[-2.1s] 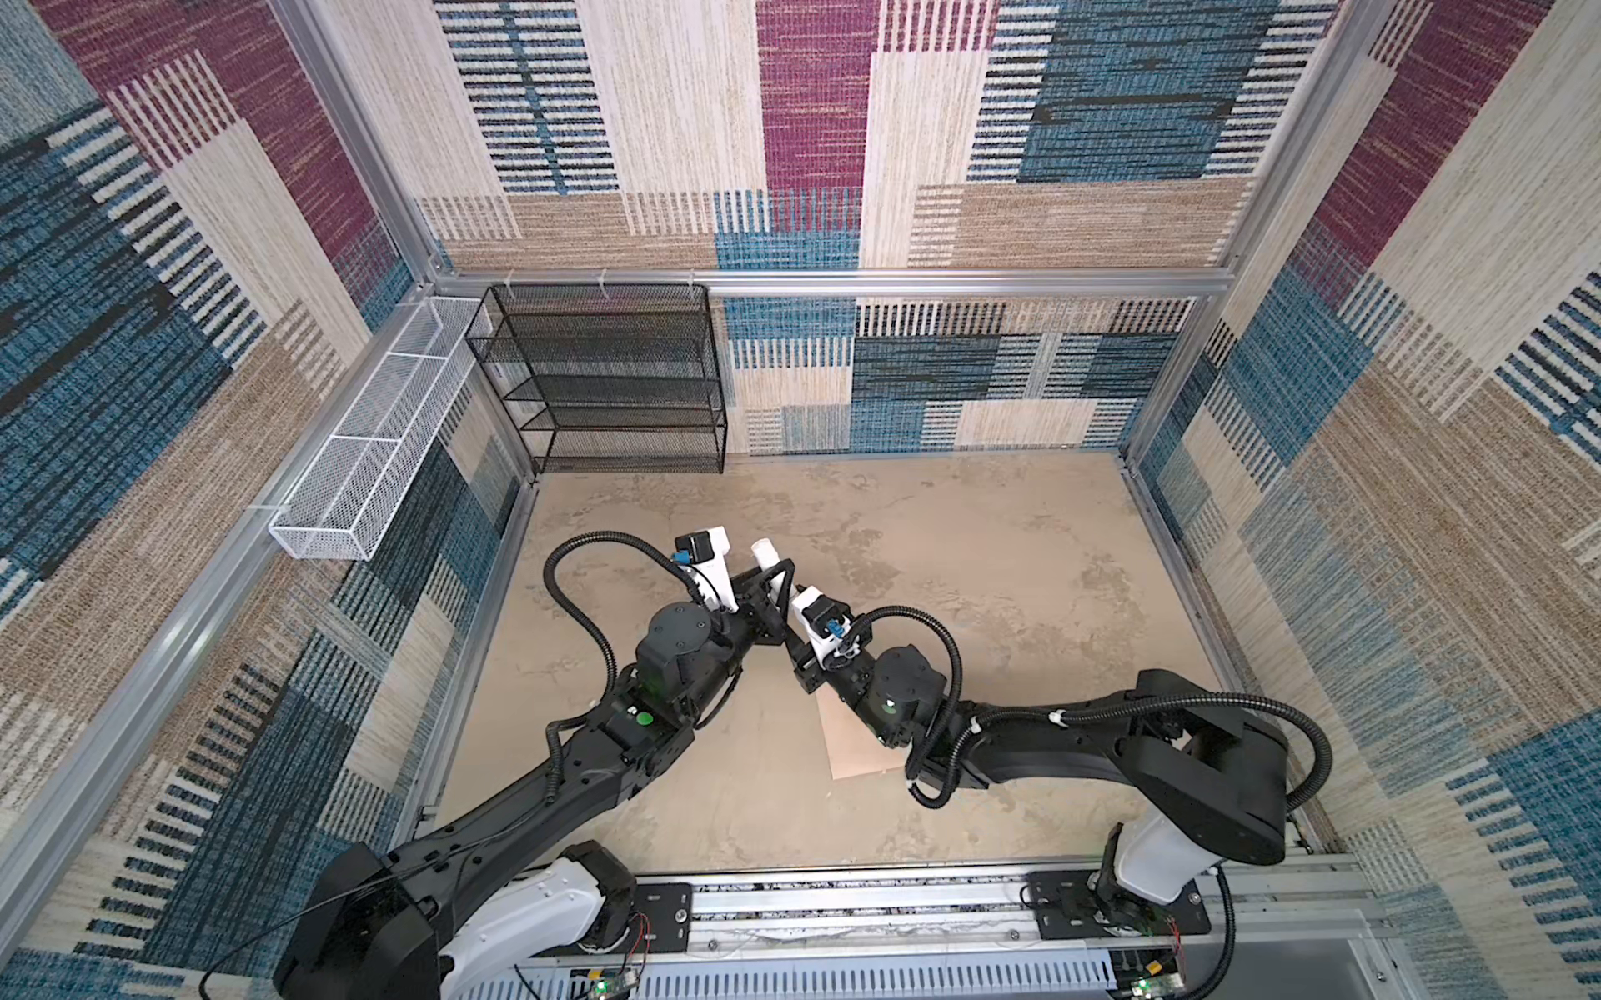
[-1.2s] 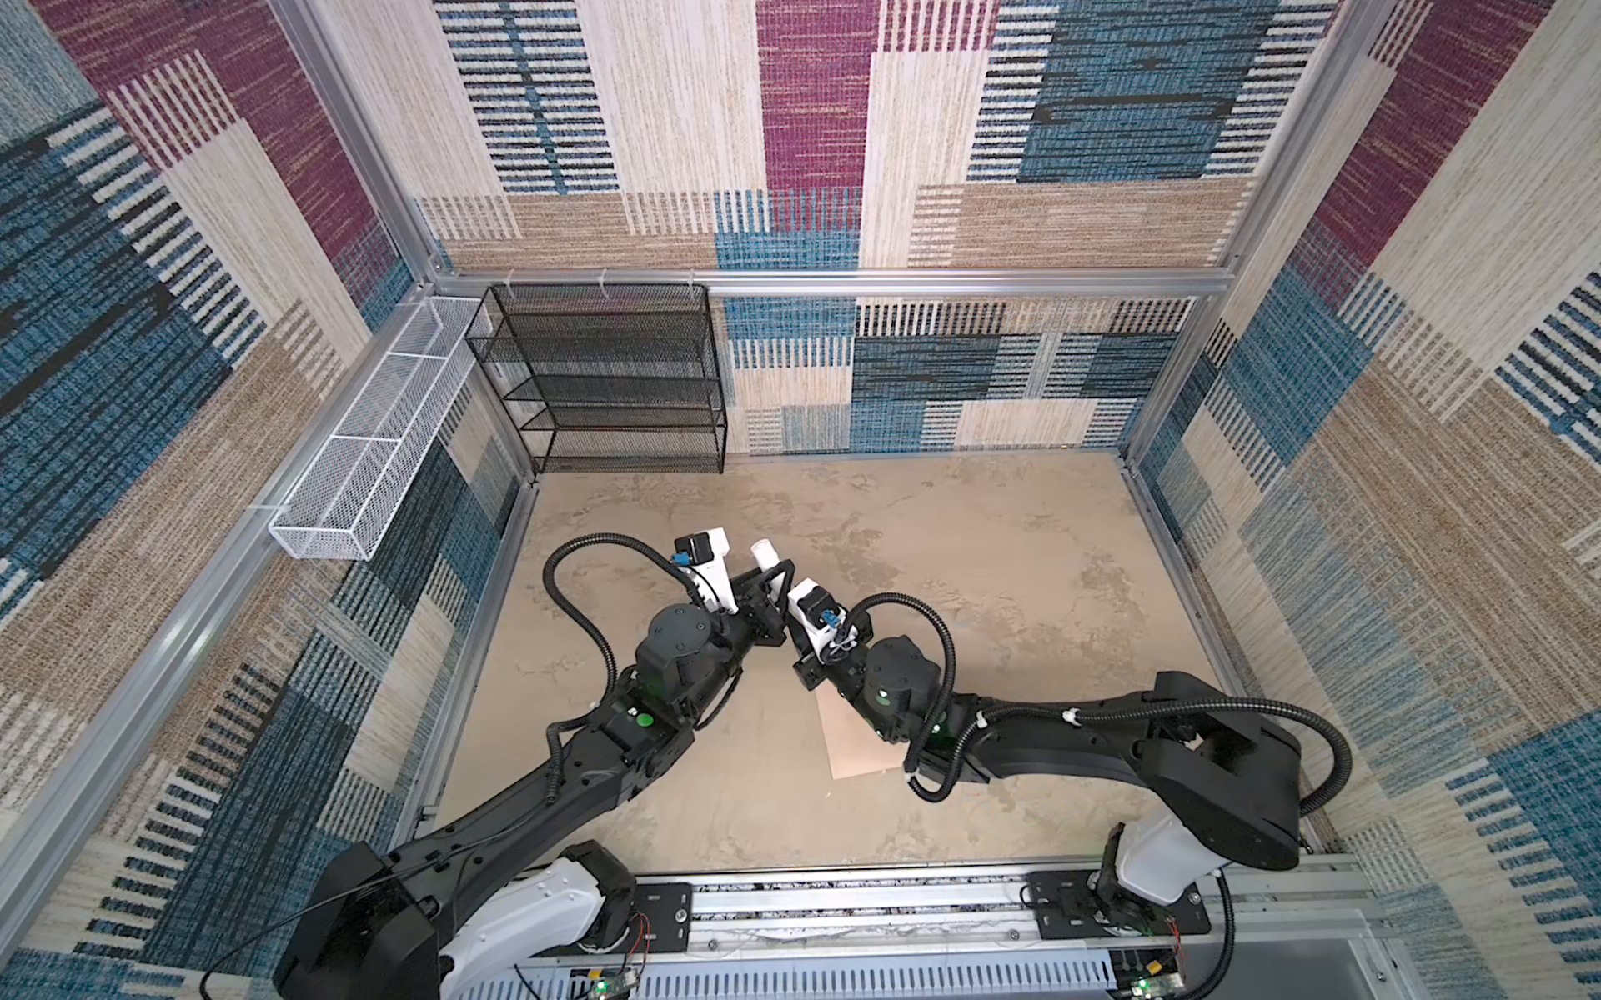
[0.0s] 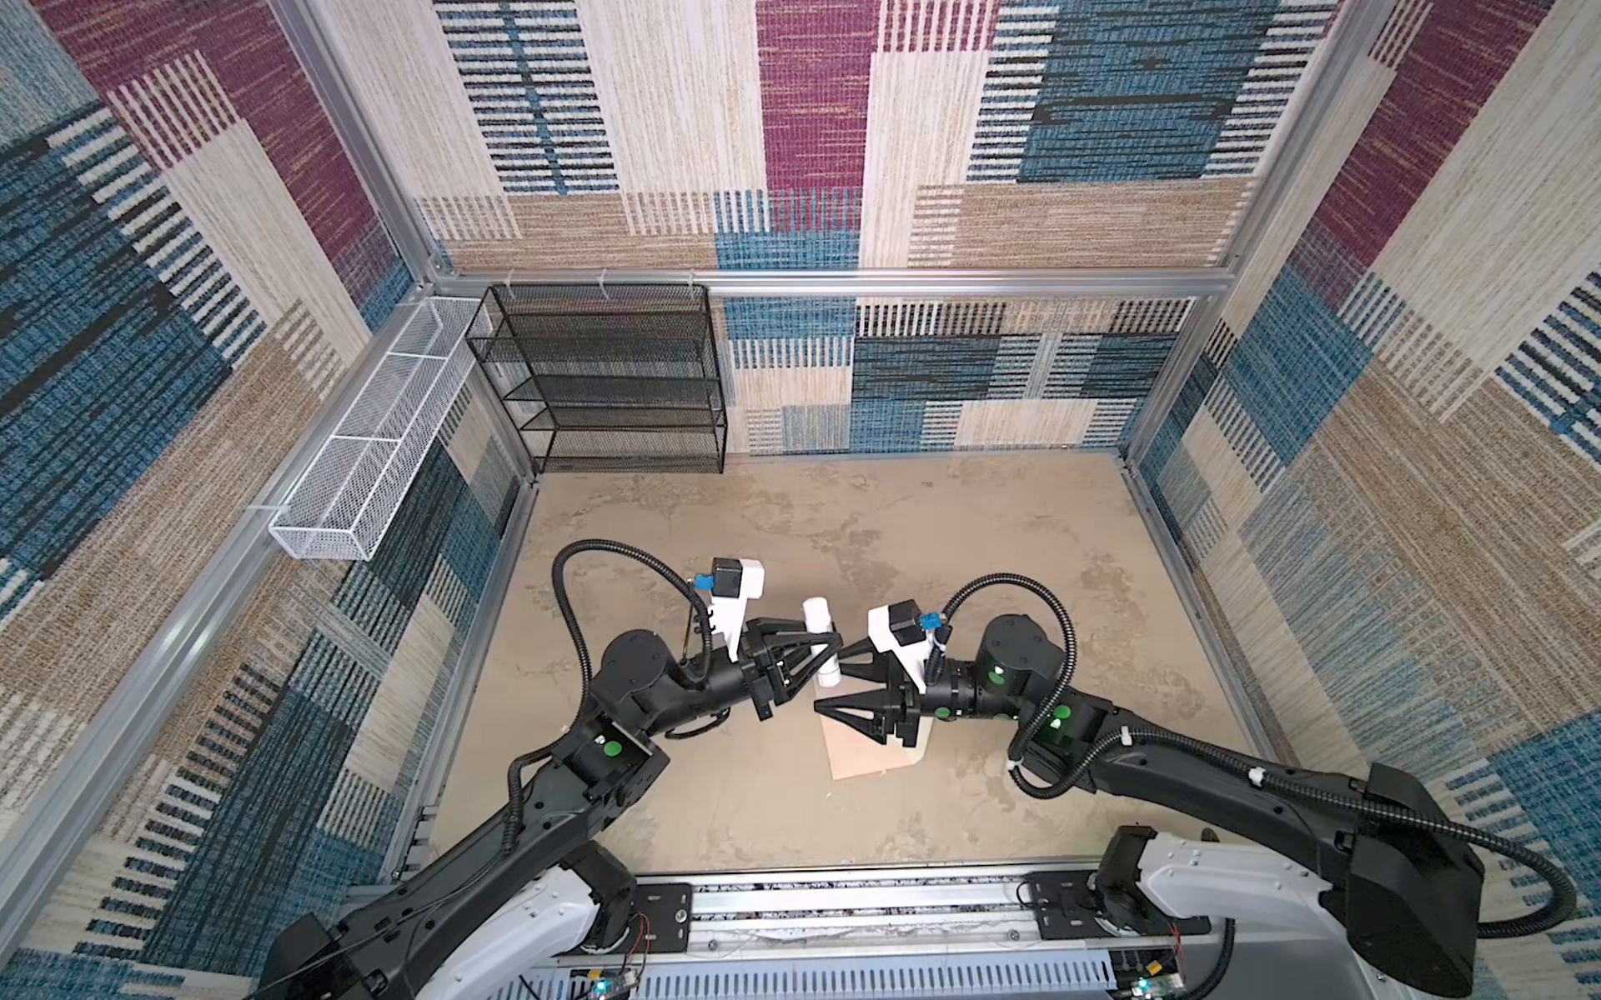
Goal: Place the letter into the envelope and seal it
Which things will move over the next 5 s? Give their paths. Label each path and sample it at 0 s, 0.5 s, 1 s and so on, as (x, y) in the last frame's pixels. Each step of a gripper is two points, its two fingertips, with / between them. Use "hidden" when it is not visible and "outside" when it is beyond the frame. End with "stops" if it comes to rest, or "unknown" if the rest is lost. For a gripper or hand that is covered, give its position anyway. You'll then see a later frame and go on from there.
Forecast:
white glue stick: (823, 642) (797, 615) (769, 586) (767, 579) (772, 578) (801, 588) (820, 629) (793, 608) (787, 582) (792, 577) (800, 577)
robot's left gripper: (831, 627)/(838, 636) (769, 574)/(783, 575) (761, 569)/(776, 567) (762, 570)/(777, 568) (769, 570)/(783, 568) (807, 579)/(817, 583) (834, 619)/(839, 628) (799, 600)/(808, 605) (784, 568)/(798, 568) (790, 571)/(804, 569) (800, 570)/(813, 569)
robot's right gripper: (816, 702)/(819, 663) (788, 672)/(816, 638) (770, 618)/(798, 595) (767, 610)/(783, 597) (774, 610)/(788, 598) (803, 626)/(814, 613) (837, 672)/(840, 655) (817, 697)/(830, 657) (795, 646)/(825, 616) (791, 615)/(813, 597) (803, 609)/(817, 598)

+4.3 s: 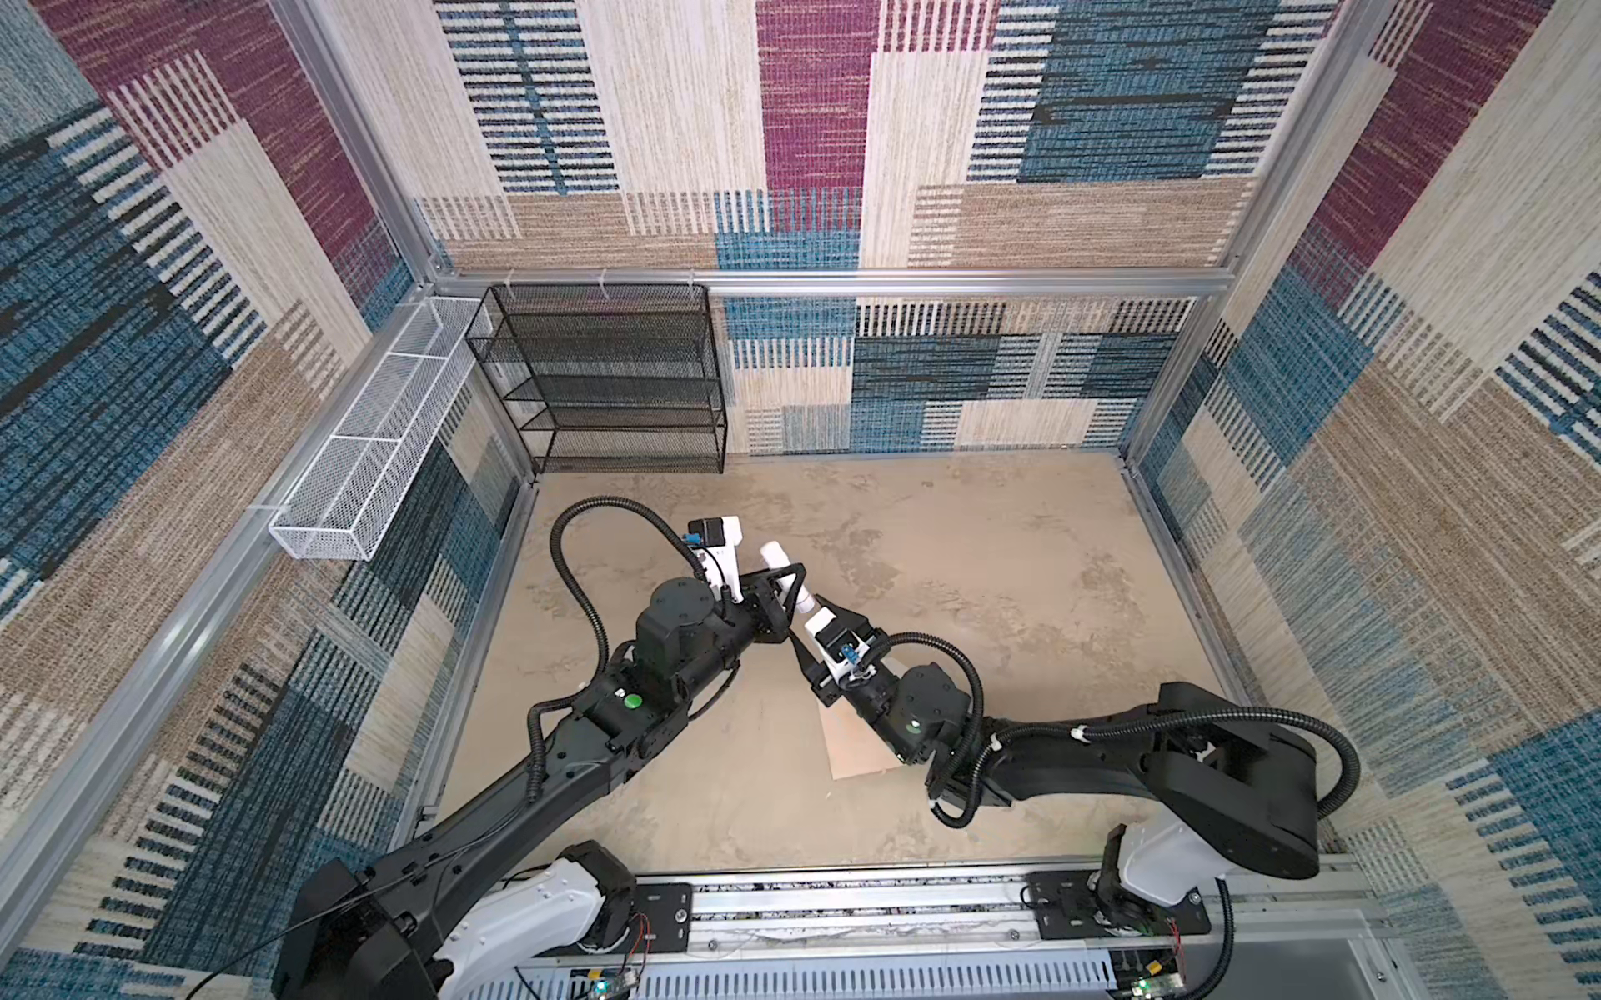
white glue stick: (791, 577) (793, 577) (809, 580) (824, 610) (834, 639) (821, 600) (823, 597) (820, 591) (822, 585) (880, 549) (872, 607)
robot's left gripper: (788, 569)/(802, 568) (792, 571)/(806, 570) (812, 573)/(825, 573) (836, 604)/(844, 612) (844, 631)/(851, 641) (829, 592)/(838, 591) (831, 590)/(839, 586) (832, 590)/(838, 586) (826, 584)/(832, 579) (773, 602)/(803, 601) (791, 686)/(809, 685)
robot's right gripper: (786, 625)/(816, 598) (798, 610)/(812, 600) (811, 613)/(825, 602) (827, 651)/(834, 637) (826, 698)/(836, 655) (838, 665)/(873, 623) (817, 632)/(853, 597) (813, 610)/(836, 591) (817, 595)/(827, 587) (880, 553)/(895, 545) (865, 618)/(879, 611)

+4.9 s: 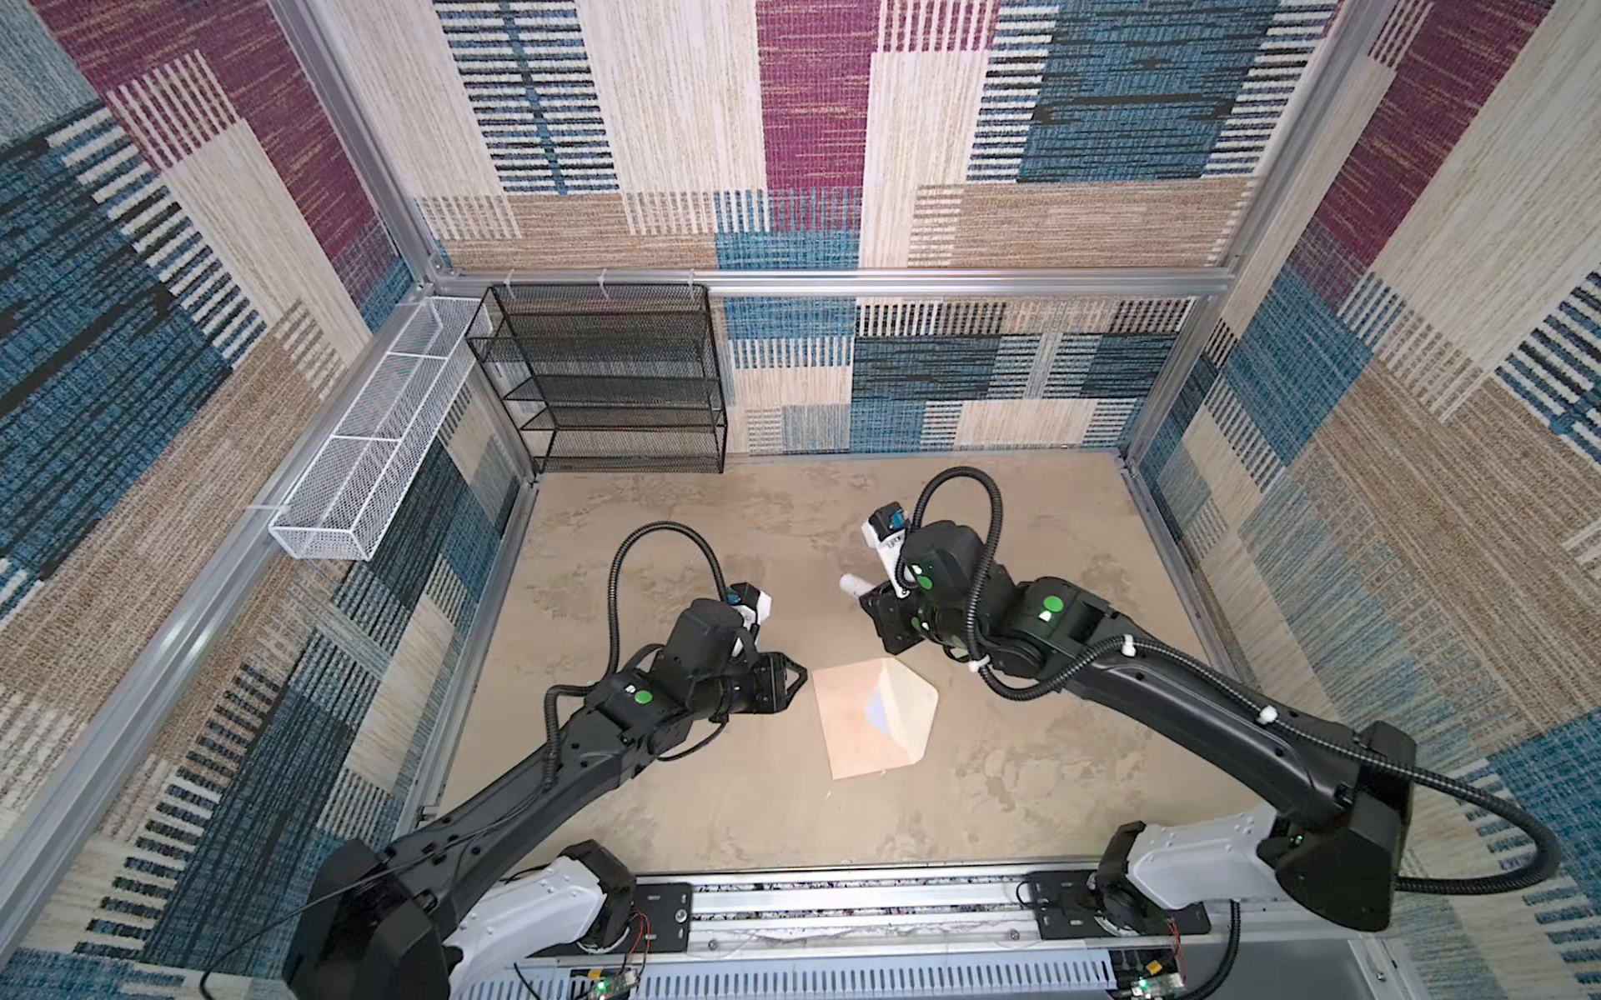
white glue stick: (870, 597) (879, 670) (878, 694) stops
robot's left gripper: (785, 676)/(807, 675) (819, 708)/(824, 707) (833, 704)/(835, 704) stops
robot's right gripper: (865, 600)/(879, 593) (882, 684)/(896, 679) (880, 710)/(894, 705) (873, 713)/(887, 708) stops

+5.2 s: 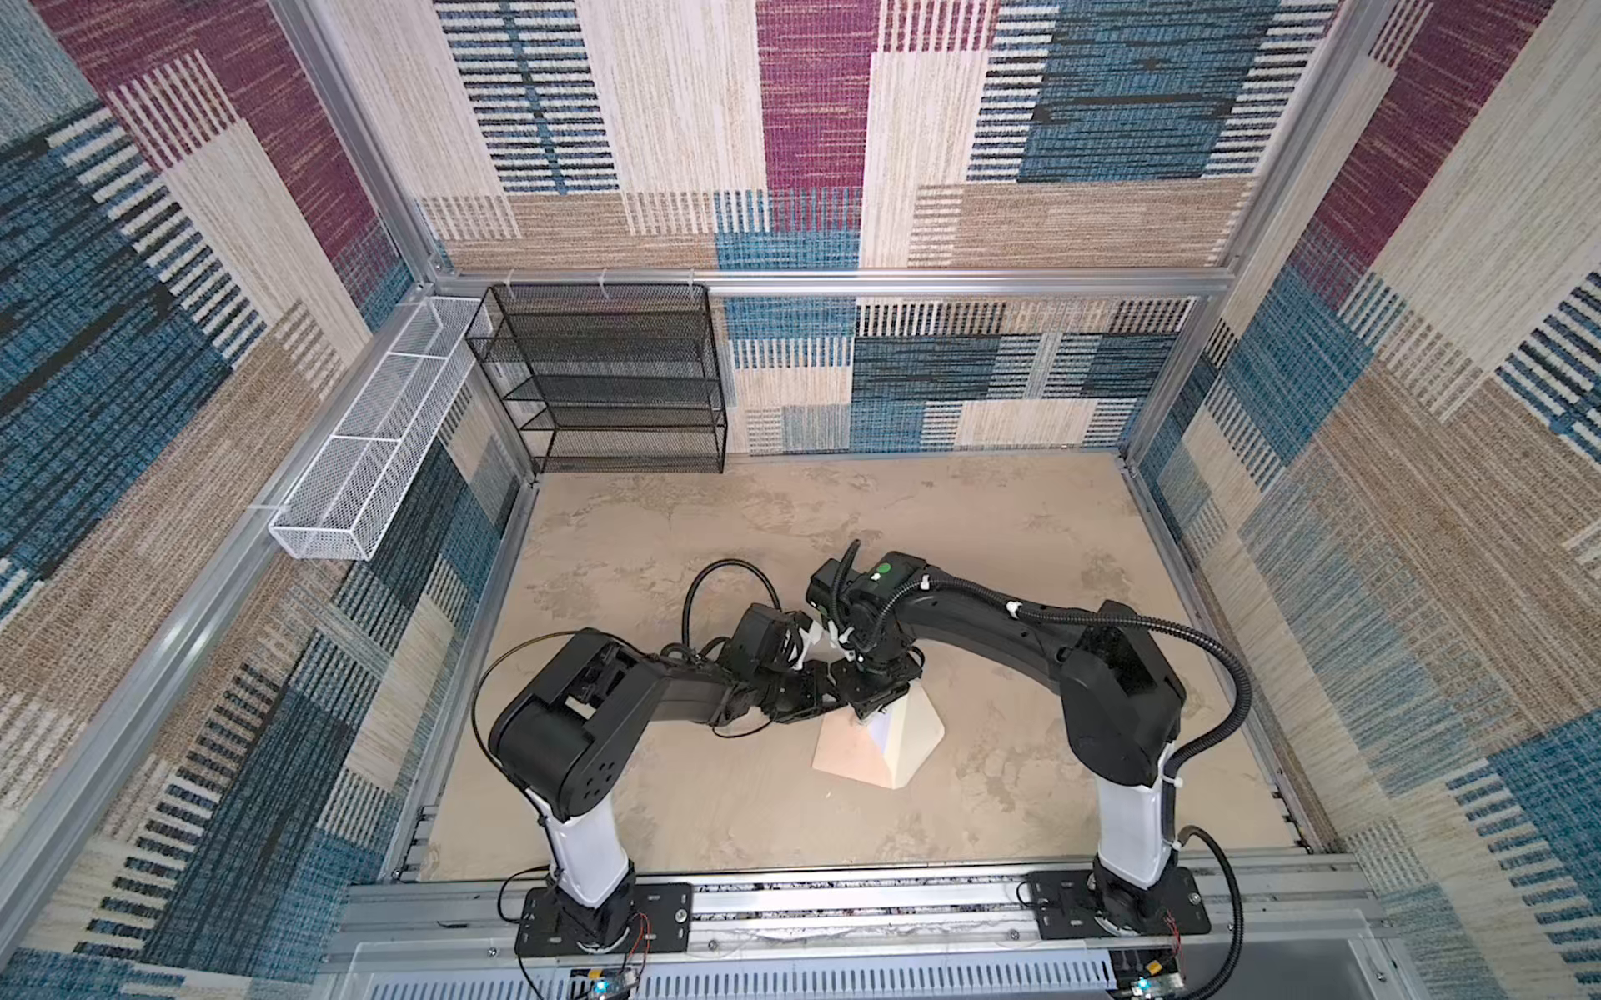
white glue stick: (866, 695) (863, 683) (865, 671) (875, 665) (868, 683) (865, 685) (864, 685) (863, 683) (865, 671) (871, 638) (896, 592)
pink envelope: (878, 727) (883, 716) (883, 706) (883, 705) (881, 705) (881, 705) (881, 705) (878, 703) (873, 691) (861, 688) (853, 690)
robot's left gripper: (845, 705)/(846, 705) (844, 705)/(845, 705) (844, 706)/(845, 705) (842, 705)/(843, 704) (839, 706)/(841, 705) (840, 707)/(841, 706) (839, 706)/(840, 705) (838, 706)/(839, 705) (838, 707)/(839, 706) (832, 708)/(834, 708) (817, 635)/(836, 633)
robot's right gripper: (863, 713)/(876, 707) (866, 700)/(879, 694) (866, 685)/(880, 679) (876, 684)/(889, 678) (866, 700)/(879, 694) (864, 704)/(877, 698) (866, 704)/(879, 698) (866, 701)/(879, 695) (869, 688)/(882, 681) (867, 655)/(881, 649) (889, 583)/(902, 578)

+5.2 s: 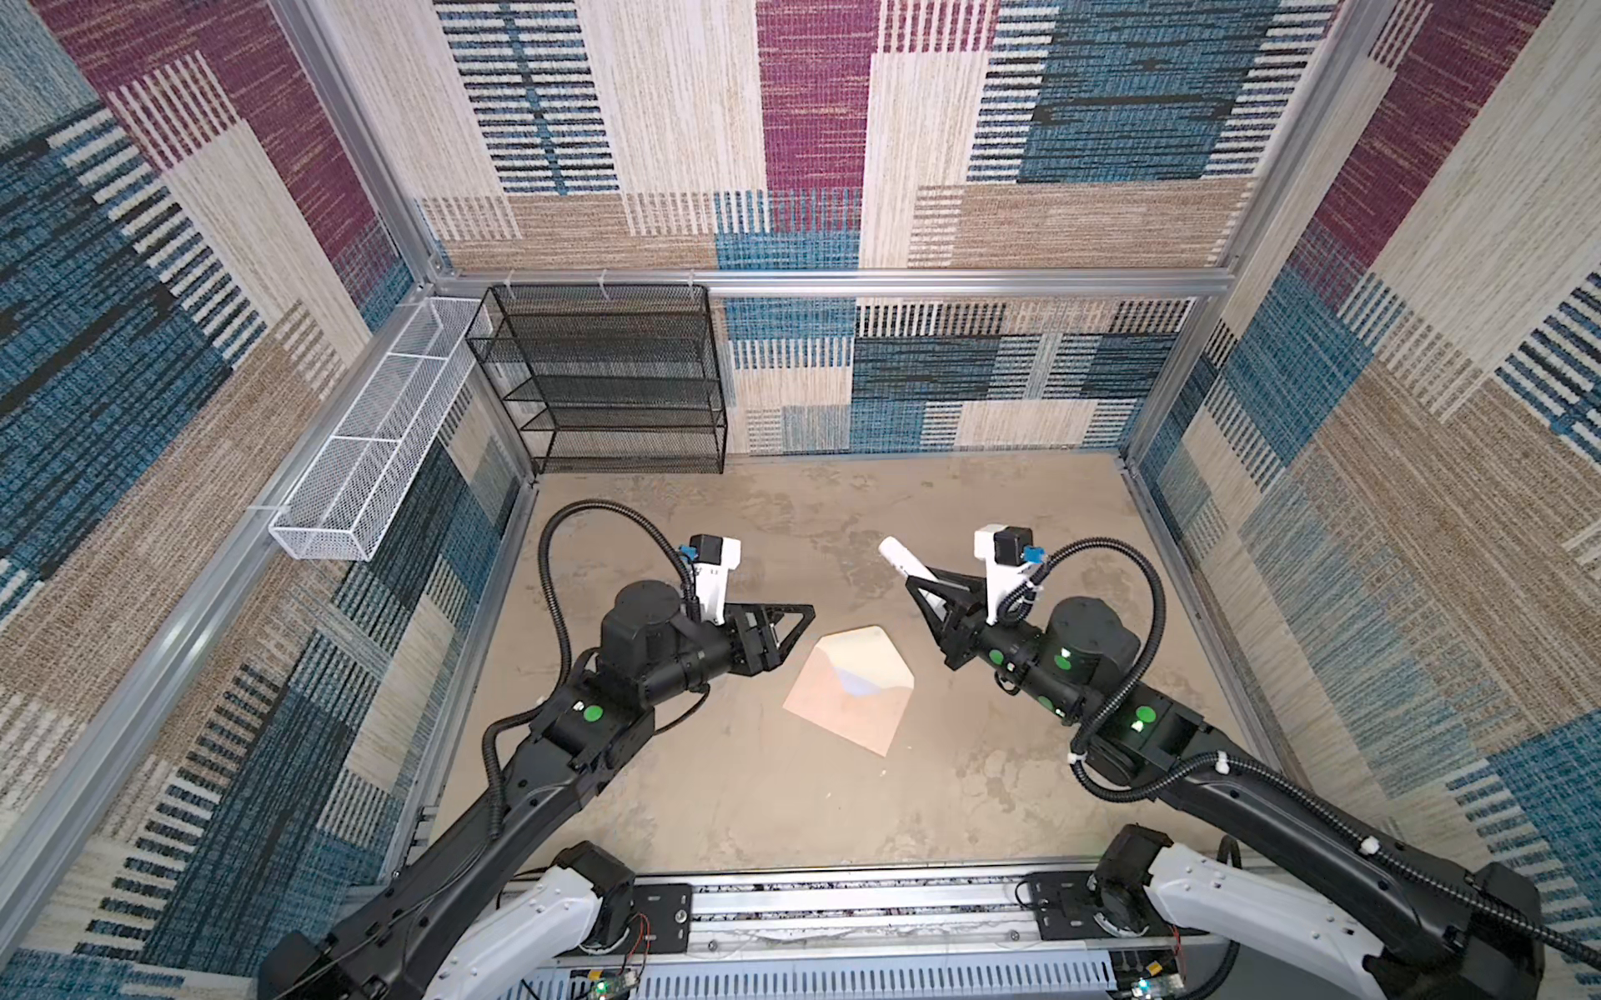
white glue stick: (913, 572) (892, 545) (877, 542) (866, 548) (868, 550) (822, 557) (786, 633) (782, 687) (780, 699) (779, 706) (800, 696)
robot's left gripper: (781, 610)/(811, 610) (821, 562)/(847, 560) (857, 533)/(882, 535) (874, 531)/(890, 531) (879, 533)/(887, 532) (828, 529)/(840, 529) (791, 625)/(805, 624) (783, 700)/(796, 698) (784, 697)/(797, 694) (785, 693)/(798, 690) (808, 680)/(821, 677)
robot's right gripper: (909, 580)/(921, 574) (891, 557)/(900, 549) (874, 556)/(883, 548) (863, 561)/(873, 552) (865, 565)/(875, 556) (865, 600)/(898, 569) (872, 571)/(909, 561) (851, 620)/(886, 613) (867, 647)/(882, 644) (901, 663)/(902, 663) (943, 686)/(947, 687)

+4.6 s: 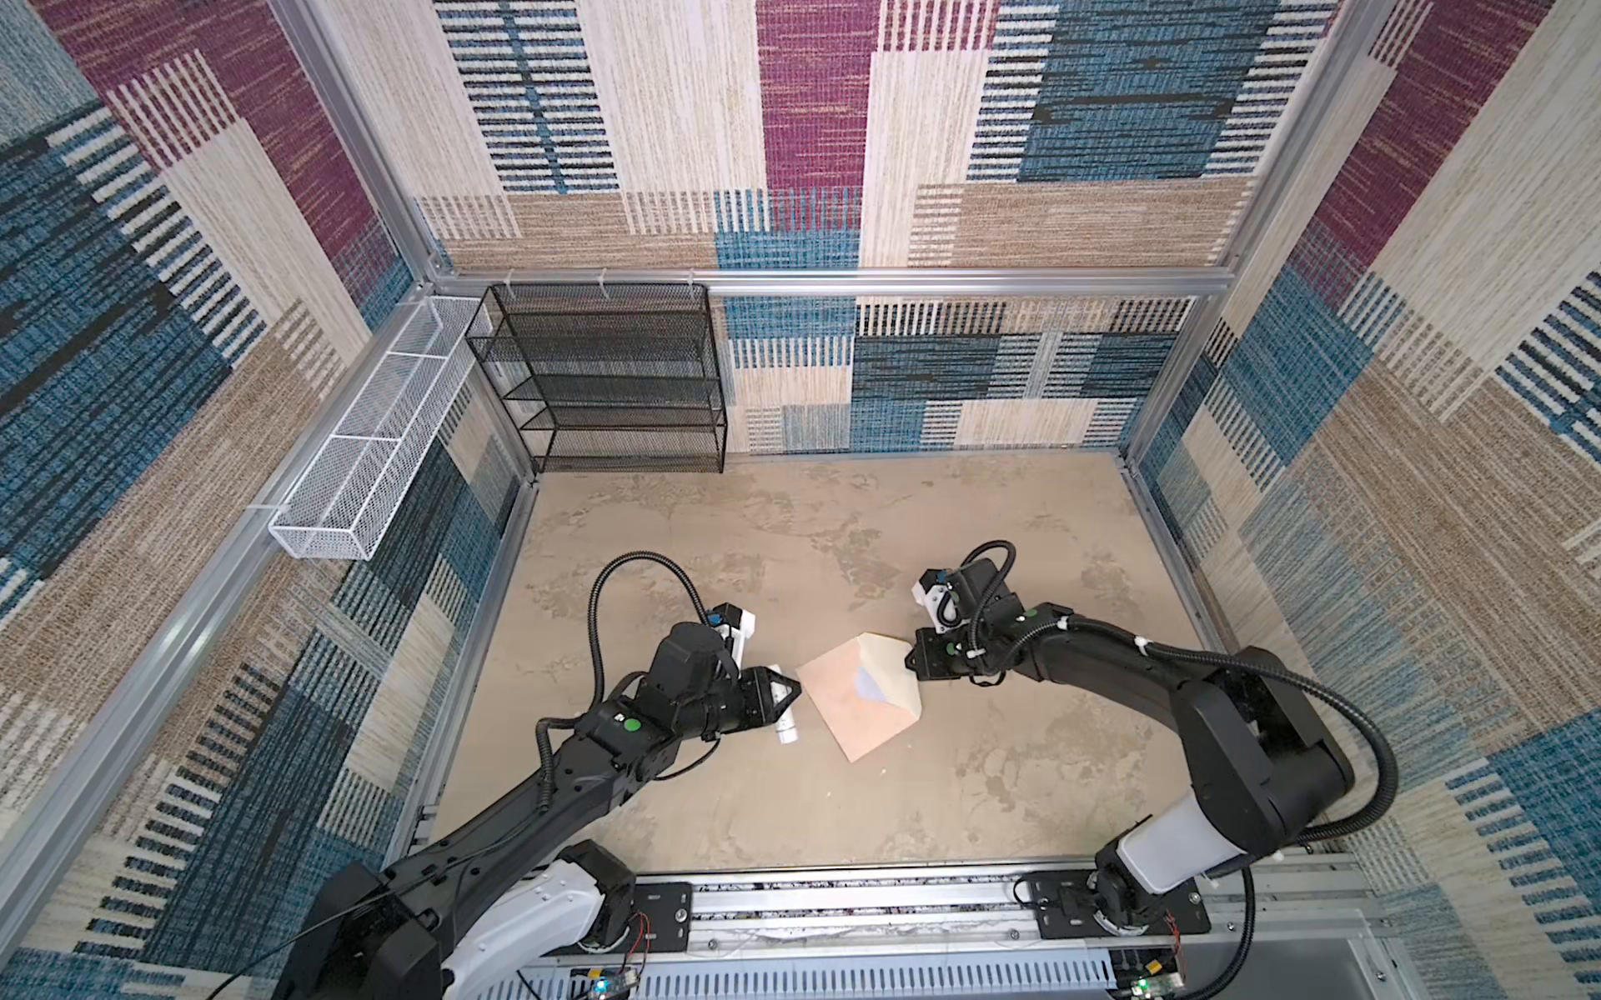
white glue stick: (780, 705) (805, 694) (827, 685) (837, 689) (845, 698) (851, 700) (853, 700) (853, 700) (853, 700) (850, 696) (831, 686)
pink envelope: (861, 695) (881, 701) stops
robot's left gripper: (786, 692)/(799, 689) (813, 678)/(825, 675) (834, 677)/(846, 673) (844, 683)/(856, 678) (855, 696)/(866, 691) (860, 699)/(871, 693) (863, 699)/(873, 693) (863, 698)/(873, 693) (862, 699)/(873, 694) (861, 699)/(872, 693) (842, 681)/(853, 676)
robot's right gripper: (907, 664)/(908, 664) (945, 686)/(950, 687) (946, 664)/(975, 670) (989, 665)/(994, 666) (970, 686)/(972, 687) (941, 677)/(942, 677) (922, 688)/(923, 688) (906, 693)/(907, 693) (905, 698)/(907, 698) stops

